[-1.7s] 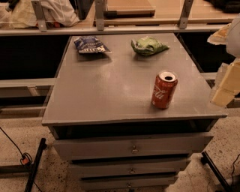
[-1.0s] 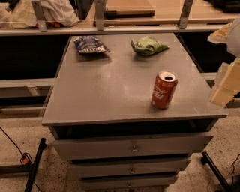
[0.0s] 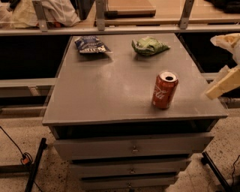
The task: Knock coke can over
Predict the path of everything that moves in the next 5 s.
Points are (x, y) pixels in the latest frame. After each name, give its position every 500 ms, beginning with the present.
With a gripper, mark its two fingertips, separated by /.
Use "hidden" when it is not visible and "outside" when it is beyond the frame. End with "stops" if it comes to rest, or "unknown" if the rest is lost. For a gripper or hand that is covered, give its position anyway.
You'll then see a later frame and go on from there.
red coke can: (164, 90) (164, 90) (164, 90) (164, 90) (164, 90) (159, 85) (154, 81) (152, 80) stops
robot gripper: (211, 40)/(203, 96) (201, 46)/(193, 96) (190, 53)/(183, 97) (180, 58)/(174, 97) (170, 60)/(167, 96) (163, 59)/(159, 94) (159, 56)/(154, 91) (157, 55)/(153, 91) (159, 57)/(156, 95) (159, 59)/(160, 98) (159, 62)/(160, 97)

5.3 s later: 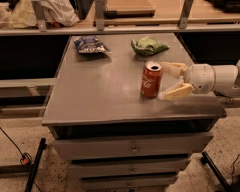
red coke can: (152, 80) (149, 85) (147, 87) (147, 87) (147, 87) (147, 87) (147, 87) (146, 87) (141, 82) (137, 78) (138, 79)
robot gripper: (158, 65)/(159, 96) (159, 77)/(160, 90) (166, 85)/(166, 90) (175, 90)/(175, 95) (181, 92)/(181, 96) (172, 81)/(176, 100) (163, 60)/(171, 104) (148, 57)/(153, 95) (140, 61)/(140, 88) (138, 66)/(135, 84) (140, 68)/(136, 84)

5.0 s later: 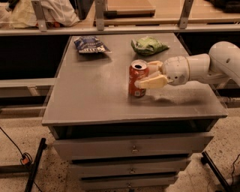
red coke can: (138, 79) (145, 78) (161, 76) (178, 79) (181, 77) (160, 69) (145, 65) (142, 63) (138, 61) (142, 62) (143, 66)
robot gripper: (140, 68)/(136, 84) (146, 67)/(142, 84) (160, 65)/(158, 83) (177, 66)/(175, 87) (179, 66)/(177, 86) (157, 58)/(156, 77) (143, 55)/(141, 73) (139, 54)/(137, 71) (135, 52)/(134, 69) (139, 53)/(138, 70) (141, 57)/(141, 75)

